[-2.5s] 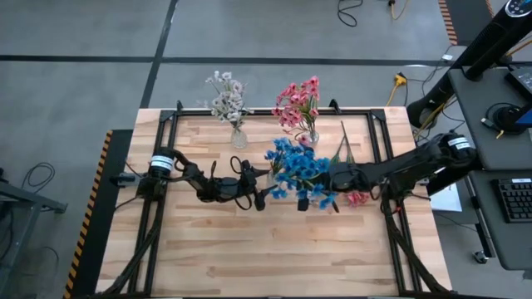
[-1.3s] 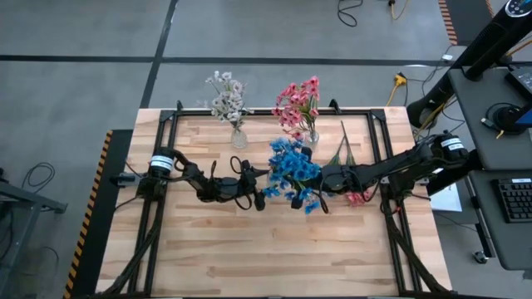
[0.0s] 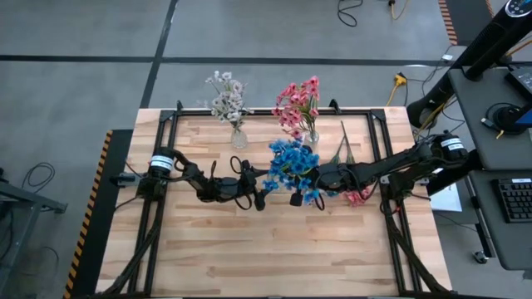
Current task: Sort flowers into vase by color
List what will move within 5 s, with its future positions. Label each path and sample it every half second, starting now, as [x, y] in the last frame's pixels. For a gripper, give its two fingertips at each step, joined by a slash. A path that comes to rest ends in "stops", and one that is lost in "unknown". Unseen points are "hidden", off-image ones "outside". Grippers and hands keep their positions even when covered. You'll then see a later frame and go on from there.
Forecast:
blue flower bunch: [291, 172] [294, 174] [297, 175] [297, 174] [297, 172] [294, 170] [287, 170] [281, 172] [279, 173] stops
robot's right gripper: [276, 170]/[276, 169] [275, 173]/[277, 167] [279, 177]/[280, 168] [280, 174]/[280, 170] [279, 171]/[280, 169] [278, 170]/[279, 169] [273, 172]/[273, 171] [271, 175]/[271, 173] [271, 175]/[272, 174] [271, 177]/[272, 174] [274, 182]/[275, 172]

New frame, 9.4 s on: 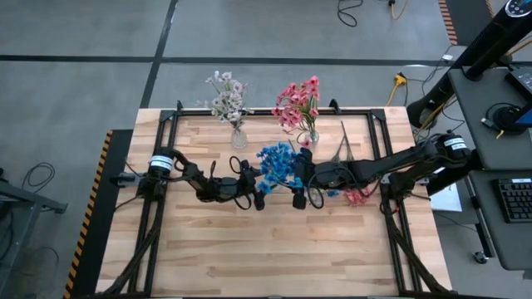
robot's right gripper: [276, 181]/[278, 171] [282, 183]/[284, 172] [275, 179]/[279, 168] [269, 174]/[274, 164] [272, 168]/[274, 164] [271, 165]/[271, 165] [272, 166]/[272, 166] [273, 166]/[273, 165] [271, 171]/[275, 163] [272, 174]/[276, 165] [275, 174]/[280, 164]

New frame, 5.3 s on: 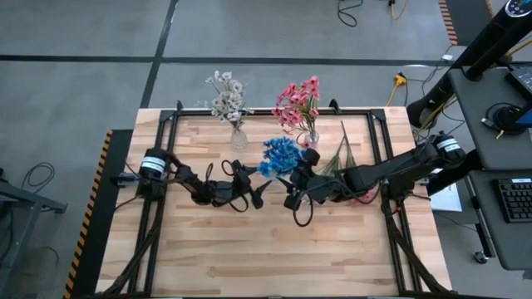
white flower bunch: [309, 181] [309, 181] [309, 181] [309, 181] [309, 181] [309, 181] [309, 181] [309, 181] [310, 181] [313, 181] [321, 180]
robot's left gripper: [264, 167]/[272, 180] [260, 168]/[268, 182] [252, 178]/[257, 193] [247, 173]/[253, 189] [248, 174]/[253, 188] [249, 171]/[254, 185] [250, 166]/[255, 180] stops
robot's right gripper: [277, 176]/[281, 165] [285, 177]/[289, 166] [304, 183]/[306, 172] [312, 185]/[314, 174] [316, 183]/[319, 174] [321, 183]/[326, 174] [312, 178]/[319, 168] [303, 172]/[310, 163] [299, 176]/[305, 168] [303, 174]/[305, 172] [305, 169]/[306, 169]

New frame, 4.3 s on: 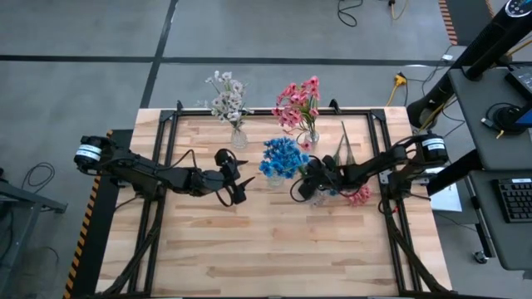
white flower bunch: [310, 181] [318, 180] [326, 179] [334, 179] [342, 191] [345, 214] [325, 231] [310, 239] [296, 247] stops
robot's left gripper: [249, 162]/[254, 176] [251, 162]/[256, 176] [247, 172]/[251, 187] [220, 177]/[225, 192] [224, 197]/[229, 214] [246, 215]/[249, 233] [259, 231]/[262, 248] [264, 236]/[267, 253] [266, 232]/[269, 249] [267, 233]/[269, 246] [268, 234]/[269, 242]
robot's right gripper: [301, 175]/[305, 170] [303, 172]/[304, 171] [311, 166]/[311, 166] [321, 173]/[322, 172] [335, 182]/[335, 182] [334, 213]/[334, 213] [316, 231]/[316, 231] [299, 244]/[299, 243] [291, 245]/[291, 245] [290, 244]/[290, 243] [285, 244]/[286, 243]

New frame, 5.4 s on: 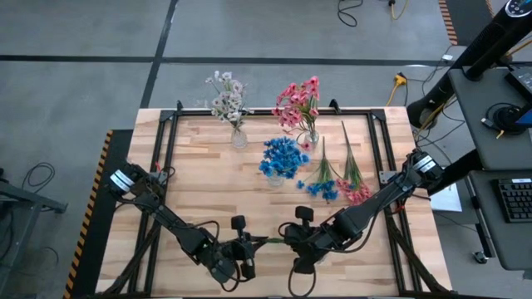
white flower bunch: [293, 244] [287, 239] [281, 233] [279, 236] [283, 252] [286, 255] [287, 250] [292, 247] [295, 210] [299, 152] [284, 111]
robot's left gripper: [269, 238]/[269, 238] [267, 236]/[267, 236] [260, 230]/[260, 230] [258, 240]/[258, 240] [266, 246]/[266, 246] [271, 249]/[271, 249] [272, 238]/[272, 240] [270, 223]/[273, 233] [256, 209]/[259, 223] [236, 185]/[236, 194] [227, 156]/[229, 163]
robot's right gripper: [285, 243]/[285, 242] [287, 241]/[288, 231] [320, 239]/[321, 228] [316, 246]/[319, 233] [289, 254]/[293, 238] [266, 252]/[269, 234] [266, 244]/[267, 241] [270, 239]/[270, 237] [278, 205]/[278, 203] [283, 164]/[283, 162] [266, 118]/[266, 116]

